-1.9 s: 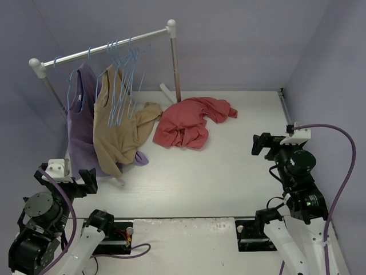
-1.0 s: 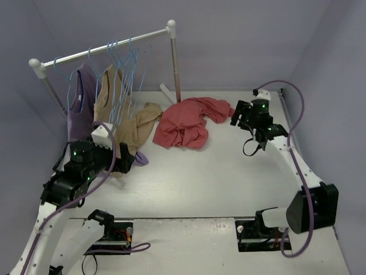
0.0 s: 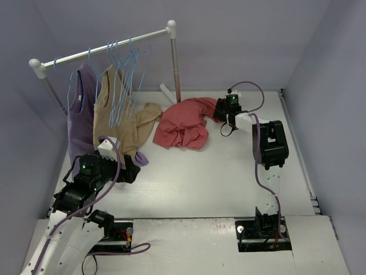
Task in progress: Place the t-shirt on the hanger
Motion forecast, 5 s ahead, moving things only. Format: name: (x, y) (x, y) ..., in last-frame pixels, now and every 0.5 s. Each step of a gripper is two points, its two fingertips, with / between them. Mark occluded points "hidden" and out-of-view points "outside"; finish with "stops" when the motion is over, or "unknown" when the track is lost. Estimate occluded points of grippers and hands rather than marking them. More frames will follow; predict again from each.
red t-shirt: (189, 121) (202, 115) (218, 118) (219, 138) (219, 148) (219, 148) (219, 148) (219, 148) (219, 148) (219, 148) (216, 144)
robot's left gripper: (122, 163)/(139, 167) (122, 162)/(139, 166) (126, 160)/(143, 164) (166, 157)/(181, 164) (190, 148)/(200, 148) (195, 156)/(204, 154) (196, 147)/(206, 144) (194, 154)/(204, 152) (195, 155)/(205, 153) (195, 158)/(197, 158) (188, 140)/(189, 140)
robot's right gripper: (215, 116)/(225, 118) (221, 107)/(222, 107) (227, 91)/(229, 91) (228, 145)/(229, 145) (231, 149)/(232, 150) (231, 149)/(233, 149) (232, 148)/(234, 149) (232, 148)/(234, 149) (232, 149)/(234, 149) (234, 146)/(236, 146) (239, 129)/(241, 129)

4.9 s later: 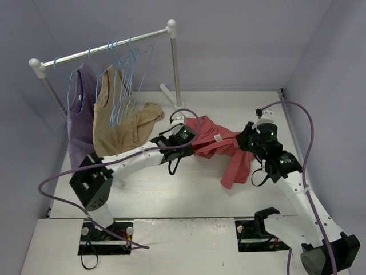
red t-shirt: (220, 147) (199, 133) (189, 133) (187, 146) (184, 158) (183, 167) (182, 167) (182, 167) (182, 167) (184, 162) (181, 160)
robot's left gripper: (189, 150)/(189, 149) (175, 85)/(176, 85) (165, 137)/(166, 138) (169, 166)/(170, 166) (177, 150)/(178, 150) (174, 152)/(175, 152) (169, 151)/(170, 151) (161, 152)/(162, 152) (161, 153)/(162, 153) (161, 142)/(162, 142) (142, 126)/(143, 127)
robot's right gripper: (238, 137)/(239, 137) (240, 78)/(242, 78) (222, 130)/(224, 129) (223, 163)/(229, 163) (210, 150)/(227, 146) (203, 158)/(224, 152) (212, 158)/(232, 154) (215, 154)/(234, 151) (222, 149)/(231, 148) (220, 130)/(222, 130) (210, 116)/(212, 116)

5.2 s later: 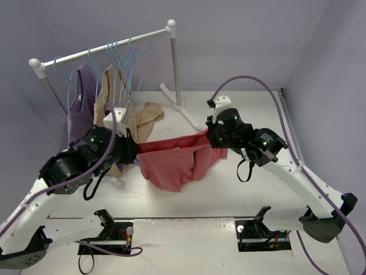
red t-shirt: (180, 160) (178, 167) (177, 170) (177, 170) (177, 170) (177, 170) stops
blue wire hanger: (137, 74) (137, 74) (137, 74) (137, 74) (137, 74) (137, 75) (136, 75) (138, 77) (135, 71) (149, 101) (162, 136)
robot's left gripper: (140, 146)/(141, 146) (151, 161)/(152, 161) (148, 143)/(162, 145) (121, 88)/(137, 90) (125, 93)/(136, 96) (132, 96)/(137, 97) (135, 97)/(136, 97) (133, 93)/(134, 93) (129, 85)/(130, 85) (129, 108)/(130, 108) (145, 157)/(145, 157)
robot's right gripper: (208, 135)/(210, 134) (205, 153)/(206, 153) (202, 154)/(204, 153) (201, 154)/(202, 154) (201, 153)/(202, 152) (201, 154)/(203, 153) (202, 154)/(204, 153) (205, 152)/(207, 152) (207, 153)/(208, 152) (209, 151)/(211, 150) (212, 150)/(214, 149)

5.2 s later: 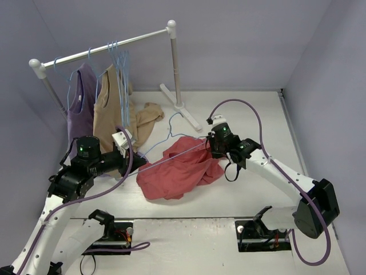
red t-shirt: (180, 168) (181, 168) (185, 166) (190, 163) (193, 162) (197, 160) (205, 158) (210, 156) stops
blue wire hanger: (166, 147) (171, 154) (177, 155) (179, 148) (184, 147) (189, 145) (197, 140) (199, 137) (197, 141) stops
robot's left gripper: (146, 160)/(146, 160) (150, 165)/(151, 166) (159, 164)/(159, 164) (161, 158)/(162, 159) (157, 159)/(158, 160) (174, 160)/(175, 161) (183, 153)/(184, 153) (185, 154)/(185, 155) (185, 155)/(186, 155) (188, 156)/(188, 157) (188, 157)/(189, 157)
robot's right gripper: (212, 150)/(214, 150) (213, 146)/(215, 146) (212, 145)/(213, 144) (213, 138)/(215, 137) (215, 138)/(217, 137) (214, 137)/(216, 136) (210, 127)/(213, 126) (210, 125)/(220, 122) (215, 130)/(225, 127) (231, 127)/(242, 126) (230, 123)/(239, 122)

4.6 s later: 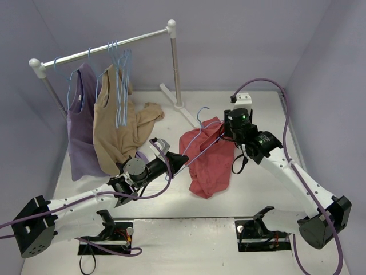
red t-shirt: (209, 157) (209, 157) (210, 157) (212, 154) (213, 149) (213, 146) (214, 144) (214, 145) (214, 148) (213, 149) (213, 151)
blue wire hanger: (199, 141) (199, 141) (201, 141) (206, 135) (208, 130) (207, 129) (207, 129) (206, 131) (206, 133) (205, 134) (206, 139)
robot's left gripper: (188, 156)/(188, 157) (188, 157)/(189, 157) (188, 157)/(189, 158) (195, 156)/(195, 157) (197, 153)/(197, 153) (196, 151)/(196, 151) (201, 154)/(202, 154) (194, 151)/(195, 152) (193, 154)/(193, 155) (189, 154)/(189, 155) (188, 159)/(189, 160)
robot's right gripper: (231, 125)/(241, 125) (230, 123)/(239, 122) (232, 122)/(236, 122) (227, 114)/(229, 113) (213, 118)/(215, 117) (202, 124)/(203, 122) (202, 125)/(203, 123) (199, 127)/(201, 125) (201, 132)/(215, 119) (214, 130)/(233, 113) (210, 130)/(223, 112)

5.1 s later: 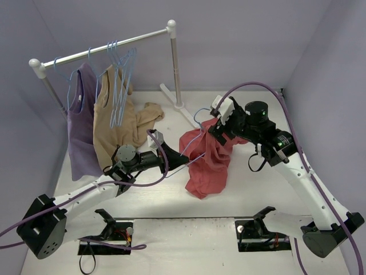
red t-shirt: (213, 151) (217, 156) (217, 155) (217, 155) (218, 155) (220, 156) (216, 154) (210, 152) (205, 150) (206, 151) (201, 136)
blue wire hanger: (206, 140) (206, 139) (210, 132) (210, 131) (211, 132) (216, 134) (217, 136) (214, 136) (211, 137) (207, 139) (205, 116)
robot's left gripper: (189, 158)/(189, 159) (182, 143)/(183, 144) (149, 117)/(164, 122) (176, 154)/(192, 153) (189, 154)/(206, 153) (185, 159)/(197, 158) (171, 144)/(173, 144) (159, 118)/(160, 118) (155, 113)/(156, 113) (166, 119)/(167, 119) (163, 102)/(164, 102)
robot's right gripper: (210, 130)/(221, 113) (215, 130)/(216, 127) (222, 125)/(223, 123) (221, 123)/(222, 121) (222, 125)/(224, 123) (227, 128)/(229, 126) (230, 131)/(231, 130) (229, 133)/(230, 131) (227, 136)/(228, 134) (221, 135)/(222, 133) (216, 112)/(217, 110)

